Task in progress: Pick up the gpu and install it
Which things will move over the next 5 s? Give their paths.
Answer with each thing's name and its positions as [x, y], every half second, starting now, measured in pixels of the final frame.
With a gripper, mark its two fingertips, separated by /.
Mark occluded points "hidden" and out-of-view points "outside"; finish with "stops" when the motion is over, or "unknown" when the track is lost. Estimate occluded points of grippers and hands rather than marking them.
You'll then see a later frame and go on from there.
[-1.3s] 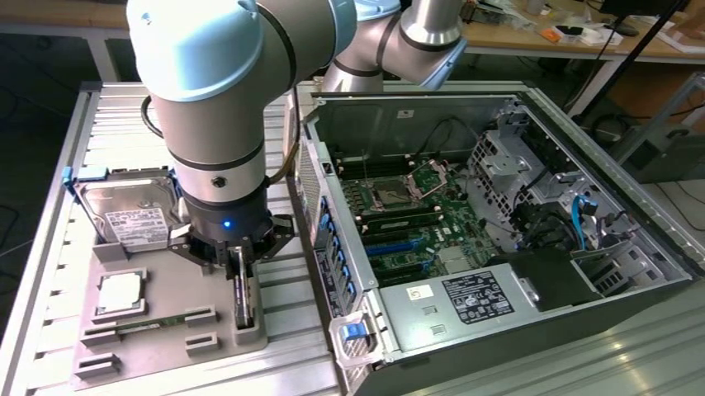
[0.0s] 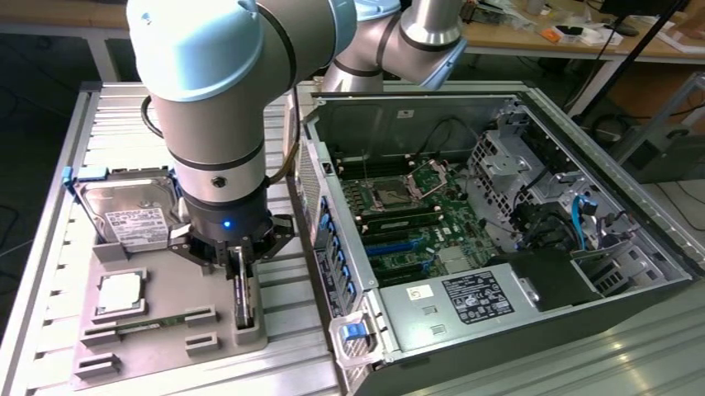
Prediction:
graphics card: [241, 273] [241, 272] [241, 271] [241, 271] [241, 269] [241, 267] [240, 265] [240, 262] [239, 259] [239, 255] [238, 252]
gripper: [248, 270]/[234, 272] [249, 270]/[234, 272] [248, 269]/[234, 271] [248, 268]/[234, 270] [248, 266]/[234, 268] [248, 264]/[233, 265] [248, 261]/[233, 263] [247, 258]/[233, 260] [247, 256]/[232, 257] [247, 252]/[232, 254] [247, 248]/[231, 250]

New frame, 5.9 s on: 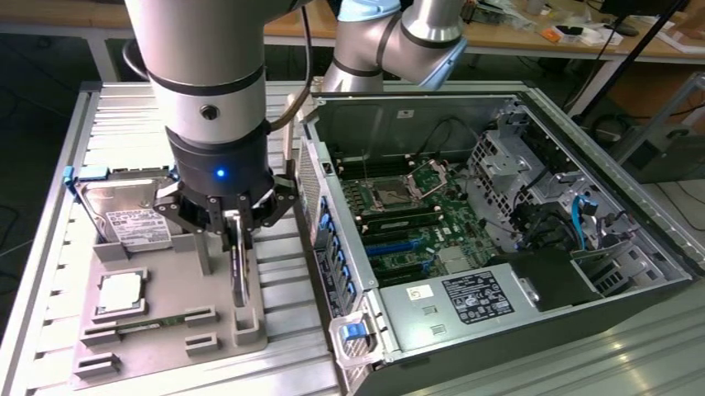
graphics card: [238, 247] [237, 246] [237, 243] [237, 241] [237, 238] [236, 235] [236, 232] [236, 228] [235, 223] [234, 218] [233, 214]
gripper: [246, 243]/[231, 245] [246, 240]/[230, 242] [246, 238]/[230, 240] [246, 236]/[229, 237] [246, 233]/[229, 235] [245, 230]/[229, 232] [245, 227]/[228, 228] [245, 223]/[228, 224] [244, 218]/[227, 220] [244, 213]/[226, 215] [244, 209]/[226, 210]

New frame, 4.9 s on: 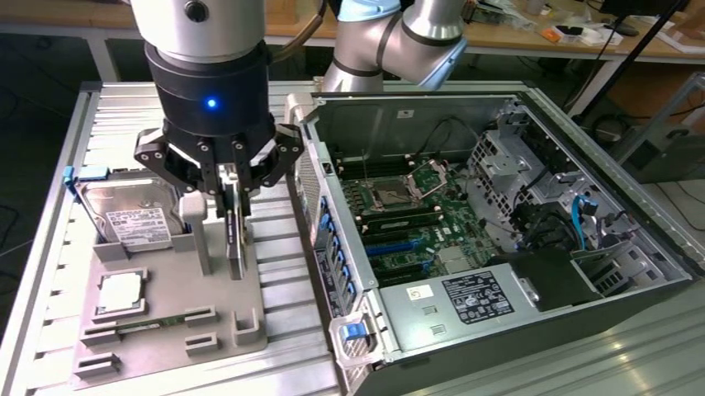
graphics card: [233, 215] [233, 211] [232, 208] [232, 204] [232, 201] [232, 197] [231, 194] [231, 190] [230, 185] [230, 180] [229, 176]
gripper: [244, 209]/[226, 211] [243, 205]/[225, 207] [243, 202]/[225, 203] [243, 199]/[224, 200] [243, 195]/[224, 197] [242, 191]/[223, 193] [242, 187]/[223, 189] [242, 183]/[222, 185] [241, 179]/[222, 181] [241, 174]/[221, 176] [241, 168]/[220, 170]

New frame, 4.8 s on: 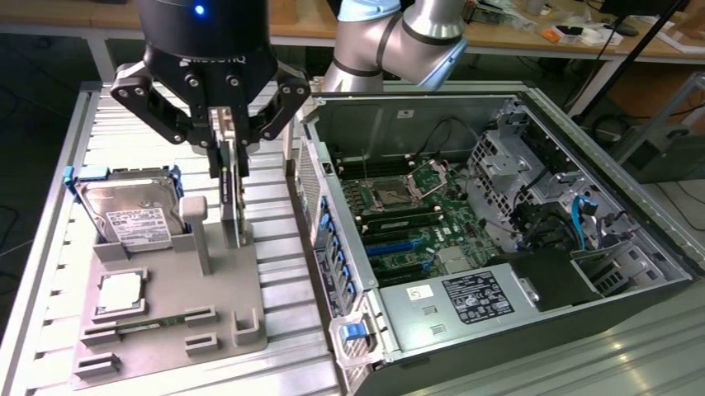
graphics card: [229, 177] [229, 175] [231, 175] [239, 174] [250, 174] [259, 173] [267, 173] [276, 172] [284, 171] [292, 170] [303, 170]
gripper: [241, 171]/[221, 173] [241, 168]/[220, 169] [241, 167]/[220, 169] [248, 167]/[228, 168] [258, 166]/[238, 167] [266, 165]/[246, 167] [274, 165]/[255, 166] [282, 164]/[263, 165] [289, 163]/[270, 165] [296, 163]/[278, 164] [305, 162]/[286, 163]

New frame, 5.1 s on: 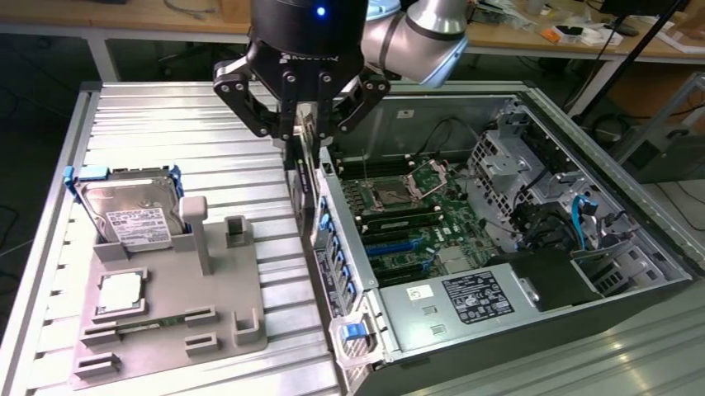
graphics card: [305, 169] [315, 169] [328, 168] [342, 167] [351, 166] [361, 166] [365, 165] [371, 165] [380, 164] [389, 164] [397, 163]
gripper: [307, 162]/[289, 163] [319, 161]/[301, 162] [330, 160]/[312, 161] [342, 159]/[324, 160] [351, 158]/[334, 160] [362, 158]/[345, 159] [369, 157]/[353, 158] [371, 157]/[354, 158] [380, 156]/[364, 157] [388, 155]/[372, 156] [398, 155]/[382, 156]

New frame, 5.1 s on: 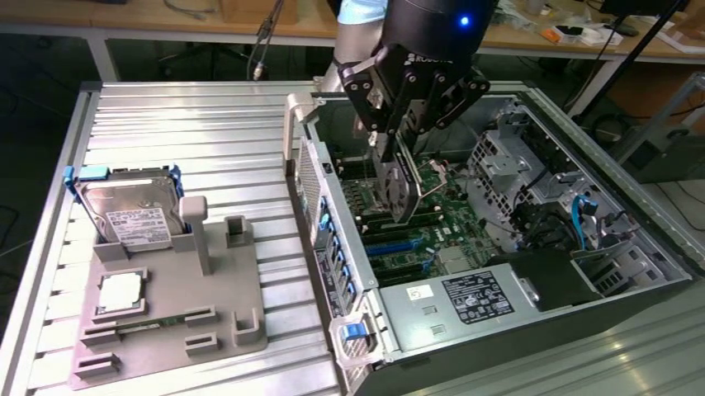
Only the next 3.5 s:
graphics card: [399, 163] [407, 163] [413, 162] [420, 161] [427, 161] [435, 160] [444, 159] [453, 158]
gripper: [400, 155]/[384, 155] [407, 154]/[391, 155] [414, 153]/[398, 154] [420, 153]/[405, 154] [427, 152]/[412, 153] [436, 152]/[422, 152] [446, 151]/[431, 152] [453, 150]/[438, 151]

